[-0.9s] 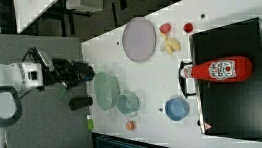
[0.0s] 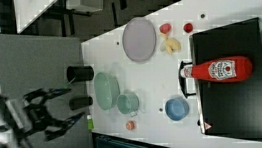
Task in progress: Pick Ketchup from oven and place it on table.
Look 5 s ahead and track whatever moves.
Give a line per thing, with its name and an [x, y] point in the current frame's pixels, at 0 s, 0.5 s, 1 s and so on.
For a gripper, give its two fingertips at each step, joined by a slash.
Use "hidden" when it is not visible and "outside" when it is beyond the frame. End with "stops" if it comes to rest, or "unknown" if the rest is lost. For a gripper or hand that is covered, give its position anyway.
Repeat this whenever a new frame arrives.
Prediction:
red ketchup bottle: [219, 70] [219, 70] [219, 70] [217, 69] [214, 68] [208, 69] [195, 72] [163, 77] [123, 83] [99, 89] [137, 93]
black robot gripper: [71, 90]/[85, 113] [130, 80]/[140, 107] [190, 71]/[195, 101] [211, 63]/[214, 93] [214, 59]/[216, 85] [212, 57]/[213, 81] [201, 60]/[202, 84] [167, 66]/[172, 86] [124, 74]/[133, 87] [98, 82]/[109, 88] [137, 86]/[147, 95]

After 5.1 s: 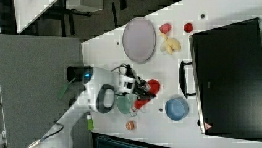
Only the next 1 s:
red ketchup bottle: [146, 94] [151, 93] [155, 93]
black robot gripper: [146, 87]/[156, 96] [134, 77]/[143, 89] [122, 67]/[130, 81]

